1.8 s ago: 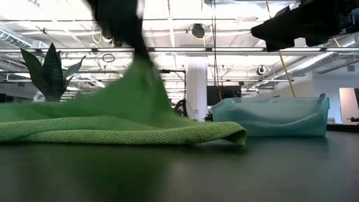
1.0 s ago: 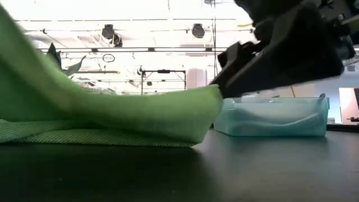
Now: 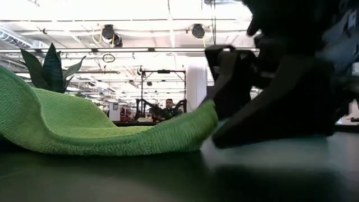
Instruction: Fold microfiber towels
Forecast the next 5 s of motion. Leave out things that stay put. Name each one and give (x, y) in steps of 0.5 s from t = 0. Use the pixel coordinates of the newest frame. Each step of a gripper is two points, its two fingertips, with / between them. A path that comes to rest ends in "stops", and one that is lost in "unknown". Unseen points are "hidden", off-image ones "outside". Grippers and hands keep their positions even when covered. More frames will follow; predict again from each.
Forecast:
green microfiber towel: (81, 126) (122, 114) (163, 101) (163, 123) (136, 101) (137, 106) (137, 111) (134, 117) (128, 124) (123, 130) (115, 133)
left gripper: outside outside outside (96, 7)/(98, 6) (91, 42)/(93, 40) (92, 55)/(93, 53) (93, 68)/(94, 66) (99, 77)/(98, 75) (109, 84)/(103, 83) (118, 90)/(107, 91) (123, 97)/(114, 97)
right gripper: (214, 143)/(197, 111) outside outside (205, 12)/(206, 10) (198, 44)/(198, 41) (194, 55)/(194, 52) (189, 66)/(189, 63) (188, 70)/(188, 67) (189, 69)/(190, 66) (191, 68)/(192, 65) (190, 79)/(188, 75)

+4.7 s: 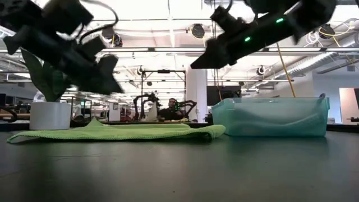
green microfiber towel: (121, 132) (111, 133) (101, 133) (93, 134) (93, 134) (91, 134) (94, 133) (95, 133) (95, 137) (100, 138) (106, 138)
left gripper: (122, 93)/(109, 94) (124, 99)/(117, 99) (126, 106)/(124, 104) (128, 113)/(130, 111) (128, 128)/(131, 125) (128, 134)/(131, 131) (128, 134)/(131, 131) (127, 133)/(129, 130) (125, 126)/(128, 122) (125, 127)/(128, 122) (127, 129)/(129, 125)
right gripper: (191, 67)/(192, 65) (190, 87)/(185, 82) (188, 107)/(178, 100) (182, 122)/(169, 113) (155, 120)/(147, 105) (153, 127)/(146, 112) (147, 126)/(139, 109) (144, 123)/(145, 108) (165, 142)/(166, 129) (182, 135)/(182, 125) (197, 119)/(196, 113)

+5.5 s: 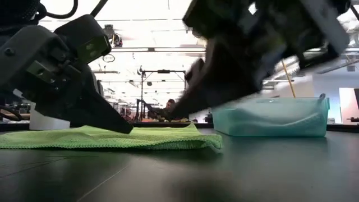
green microfiber towel: (109, 138) (118, 140) (115, 140) (124, 142) (130, 144) (149, 149) (149, 149) (149, 149) (146, 145) (148, 150) (149, 151)
left gripper: (130, 134)/(132, 129) (83, 121)/(86, 116) (30, 143)/(34, 139) outside outside outside outside outside outside outside outside
right gripper: (168, 117)/(169, 114) (202, 152)/(197, 145) (201, 144)/(200, 141) (245, 118)/(240, 114) (236, 153)/(233, 148) outside outside outside outside outside (0, 48)/(0, 42)

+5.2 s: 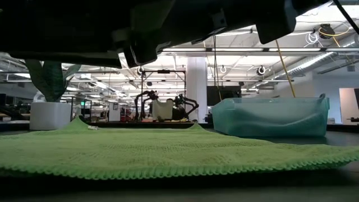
green microfiber towel: (149, 151) (149, 151) (149, 151) (149, 151) (149, 151) (148, 147) (143, 129) (143, 136) (148, 134) (149, 108) (149, 76)
right gripper: (0, 48)/(0, 42) (4, 57)/(3, 49) (22, 82)/(20, 73) (46, 100)/(42, 91) (72, 73)/(68, 63) (132, 65)/(128, 56) (321, 134)/(324, 134) (313, 97)/(316, 97) (303, 112)/(307, 112) outside outside

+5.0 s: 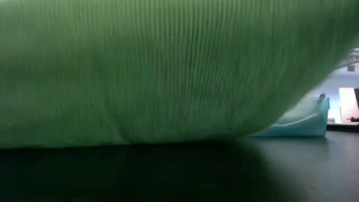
green microfiber towel: (149, 76) (143, 73) (157, 95) (157, 118) (157, 127) (157, 120) (157, 120) (155, 122) (153, 125) (153, 129) (153, 132)
left gripper: outside outside outside (61, 48)/(63, 43) (70, 87)/(73, 83) outside (54, 83)/(57, 79) (57, 96)/(61, 92) (61, 106)/(65, 103) (64, 115)/(68, 111) (66, 116)/(69, 113)
right gripper: outside outside outside (241, 74)/(240, 69) (236, 98)/(234, 94) (283, 80)/(280, 73) (244, 77)/(242, 72) (221, 89)/(219, 85) (220, 94)/(218, 90) (220, 97)/(219, 93) (226, 105)/(224, 100)

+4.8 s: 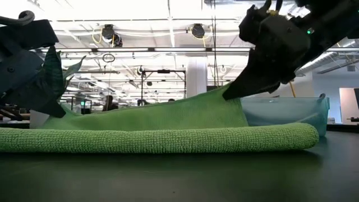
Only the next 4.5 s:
green microfiber towel: (153, 131) (154, 135) (154, 137) (155, 138) (155, 139) (153, 140) (151, 141) (150, 141) (145, 142) (140, 143)
translucent teal bin: (270, 117) (269, 117) (266, 117) (266, 117) (265, 117) (264, 118) stops
left gripper: (62, 117)/(66, 113) (71, 116)/(75, 113) (49, 120)/(25, 119) (69, 112)/(62, 109) (75, 129)/(77, 126) (70, 129)/(73, 126) (65, 130)/(68, 126) (42, 112)/(46, 108) (34, 116)/(37, 113) (59, 93)/(62, 89)
right gripper: (225, 99)/(223, 95) (228, 113)/(226, 109) (224, 100)/(220, 95) (245, 98)/(243, 94) (266, 136)/(263, 133) (253, 135)/(250, 132) (240, 134)/(238, 131) (241, 130)/(238, 126) (247, 134)/(245, 130) (252, 135)/(250, 131)

